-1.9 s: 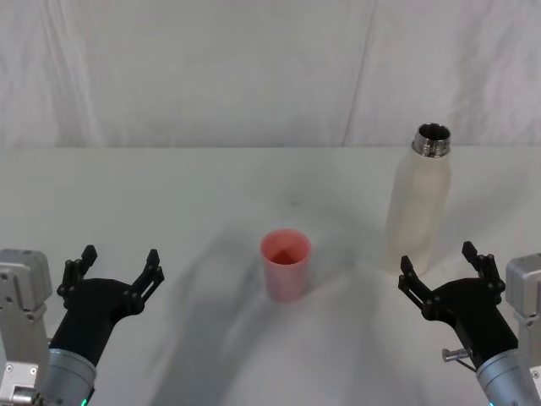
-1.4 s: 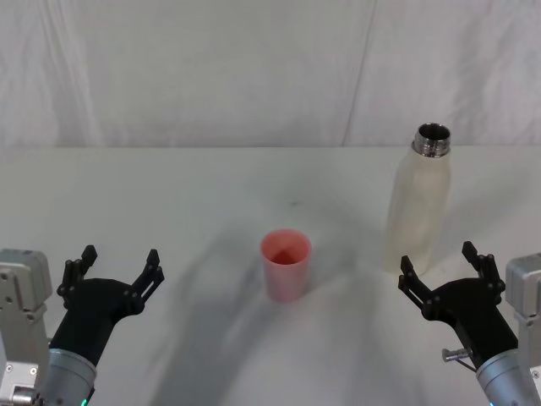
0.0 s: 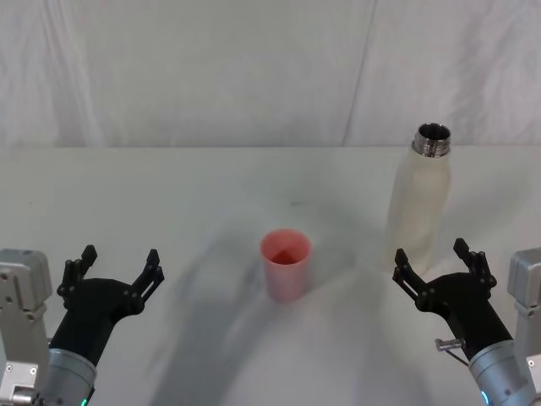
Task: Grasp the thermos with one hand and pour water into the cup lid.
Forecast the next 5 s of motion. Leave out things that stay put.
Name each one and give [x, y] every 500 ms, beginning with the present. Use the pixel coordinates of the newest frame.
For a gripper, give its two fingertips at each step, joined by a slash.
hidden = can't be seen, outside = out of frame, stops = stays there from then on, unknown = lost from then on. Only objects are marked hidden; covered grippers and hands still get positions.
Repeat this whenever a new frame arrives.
robot's right gripper: [400, 251]/[455, 243] [398, 243]/[452, 233] [394, 233]/[446, 223] [395, 225]/[445, 214] [393, 222]/[443, 213] [393, 215]/[442, 205] [391, 212]/[440, 202] [387, 208]/[436, 197] [384, 204]/[433, 193] stops

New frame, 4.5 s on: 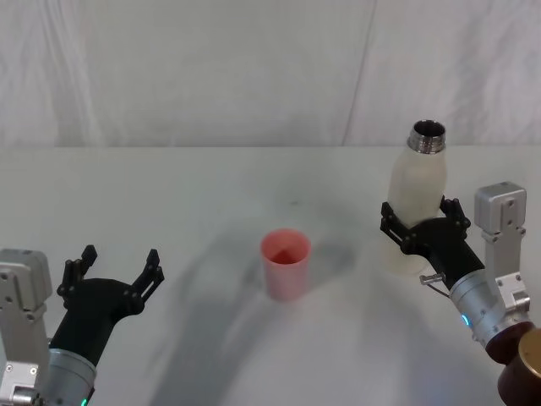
white thermos bottle: [416, 200] [417, 194] [414, 180] [406, 158] [398, 149] [390, 158] [388, 174] [383, 188] [379, 198] [376, 204] [375, 208]
robot's right gripper: [385, 205]/[431, 194] [385, 204]/[432, 193] [385, 188]/[432, 174] [377, 169]/[423, 141] [375, 171]/[418, 132] [371, 184]/[406, 139] [372, 197]/[397, 150] [373, 209]/[392, 162] [360, 224]/[377, 177] [362, 228]/[374, 181] [365, 228]/[375, 183]

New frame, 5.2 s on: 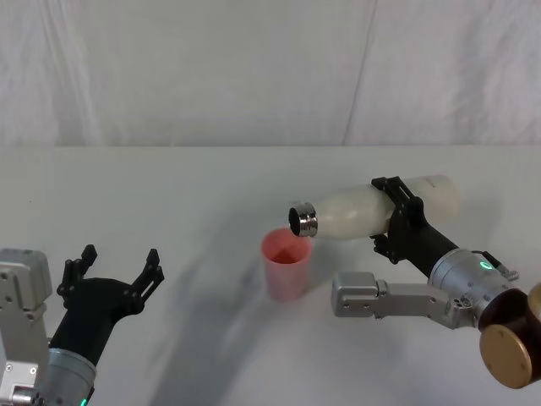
white thermos bottle: [375, 209] [379, 205] [382, 203] [383, 201] [383, 198] [381, 196] [380, 195] [380, 196] [377, 196] [380, 188] [396, 171]
robot's right gripper: [366, 228]/[375, 183] [370, 225]/[377, 180] [372, 223]/[380, 178] [375, 221]/[382, 176] [374, 217]/[381, 172] [372, 216]/[378, 171] [370, 215]/[376, 170] [371, 215]/[377, 170] [370, 216]/[377, 171] [358, 211]/[379, 165] [368, 184]/[407, 142]

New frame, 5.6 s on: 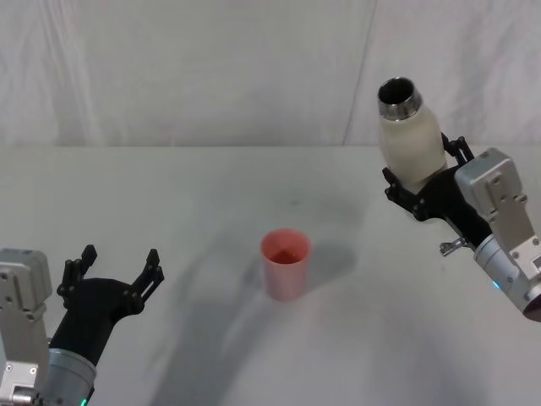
white thermos bottle: [415, 150] [433, 160] [442, 178] [448, 194] [449, 201] [449, 206] [449, 208] stops
robot's right gripper: [386, 169]/[434, 137] [401, 173]/[451, 150] [410, 188]/[460, 171] [417, 200]/[466, 187] [418, 208]/[466, 197] [418, 211]/[466, 199] stops

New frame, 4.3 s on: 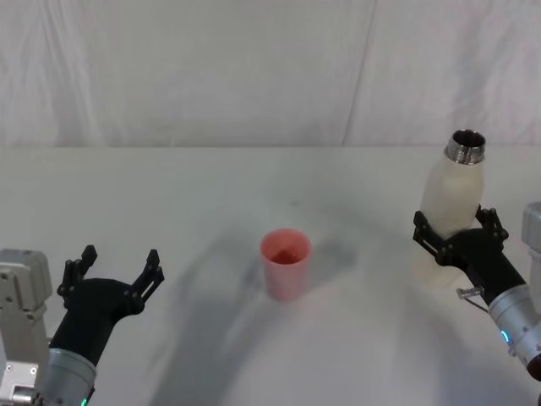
robot's right gripper: [418, 213]/[467, 202] [418, 213]/[468, 202] [419, 214]/[468, 204] [421, 216]/[471, 205] [423, 218]/[474, 208] [429, 223]/[480, 213] [436, 231]/[488, 221] [428, 243]/[482, 232] [407, 254]/[461, 241] [404, 262]/[458, 248] [404, 261]/[458, 248]

